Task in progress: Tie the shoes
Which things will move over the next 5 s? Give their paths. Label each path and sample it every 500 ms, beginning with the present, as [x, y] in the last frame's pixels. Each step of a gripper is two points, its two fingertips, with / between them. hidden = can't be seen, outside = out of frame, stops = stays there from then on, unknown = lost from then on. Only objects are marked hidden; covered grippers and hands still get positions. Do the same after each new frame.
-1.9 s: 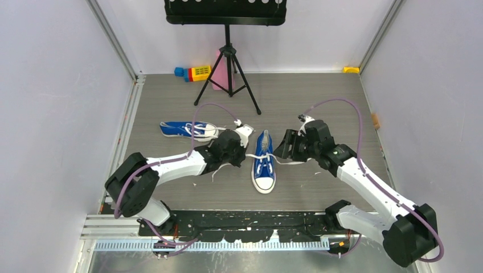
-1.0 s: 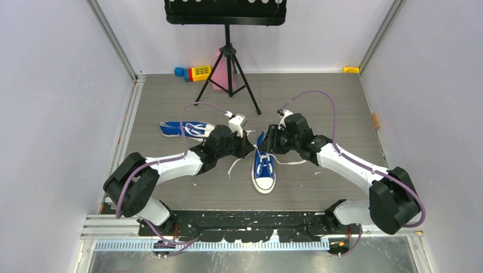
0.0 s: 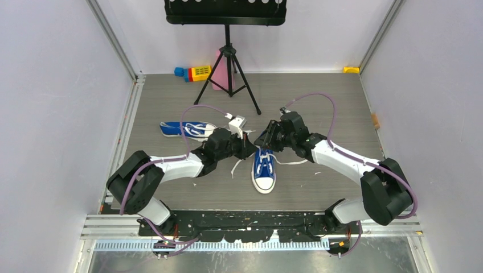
robot's right gripper: [255, 143]/[260, 145] [258, 144]/[258, 144] [259, 145]/[259, 145] [259, 145]/[259, 145] [260, 144]/[260, 144] [262, 143]/[262, 143] [263, 143]/[263, 143] [263, 143]/[263, 143] [267, 138]/[277, 145] [279, 154]/[285, 167] [278, 155]/[280, 167]

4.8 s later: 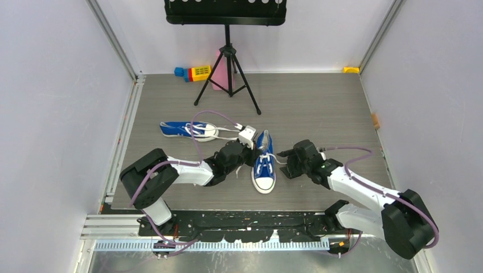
robot's right gripper: [278, 155]/[281, 167] [280, 160]/[280, 160] [297, 158]/[297, 158] [285, 153]/[285, 153] [279, 142]/[279, 143] [271, 140]/[278, 146] [269, 142]/[274, 148] [274, 144]/[274, 145] [274, 145]/[274, 145] [274, 144]/[274, 144] [282, 154]/[282, 154]

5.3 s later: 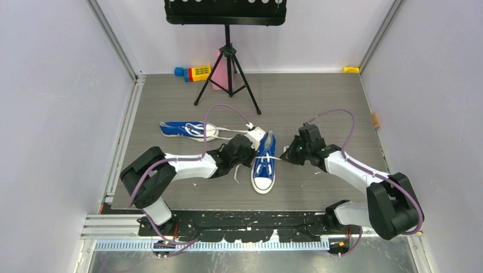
robot's left gripper: [255, 153]/[255, 154] [259, 150]/[259, 151] [263, 150]/[263, 150] [264, 149]/[264, 149] [262, 149]/[263, 149] [262, 149]/[263, 149] [265, 148]/[265, 149] [264, 148]/[264, 149] [264, 148]/[264, 149] [264, 148]/[264, 149] [260, 144]/[264, 149]
robot's right gripper: [282, 157]/[282, 157] [275, 147]/[275, 147] [268, 143]/[269, 143] [265, 145]/[268, 146] [266, 145]/[268, 145] [264, 144]/[269, 146] [264, 143]/[267, 145] [264, 144]/[268, 146] [266, 147]/[269, 149] stops

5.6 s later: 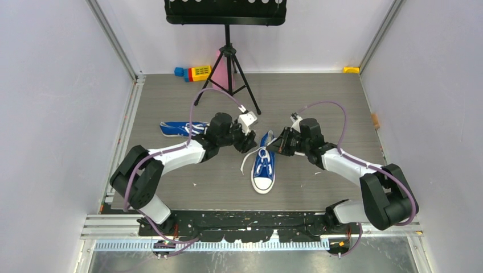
robot's left gripper: [251, 136]/[257, 144] [253, 148]/[256, 154] [257, 149]/[257, 149] [257, 149]/[257, 150] [261, 148]/[261, 148] [261, 147]/[261, 147] [251, 134]/[258, 145] [255, 117]/[266, 119] [264, 138]/[273, 137] [270, 146]/[274, 145] [267, 144]/[267, 144]

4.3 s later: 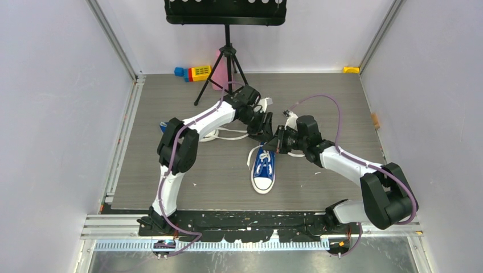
robot's left gripper: [267, 143]/[275, 143] [273, 145]/[273, 145] [259, 137]/[260, 136] [255, 135]/[262, 132] [262, 136]/[268, 133] [263, 138]/[264, 138] [255, 142]/[256, 142] [247, 142]/[248, 142] [236, 147]/[237, 147] [227, 148]/[235, 151] [249, 133]/[254, 139]

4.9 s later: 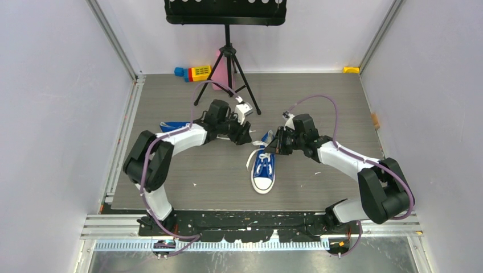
robot's left gripper: [246, 133]/[252, 140] [258, 137]/[259, 142] [259, 146]/[259, 146] [254, 147]/[254, 147] [257, 152]/[257, 152] [263, 158]/[263, 158] [264, 155]/[264, 155] [264, 152]/[264, 152] [266, 151]/[266, 152] [269, 153]/[269, 154] [270, 151]/[271, 151]

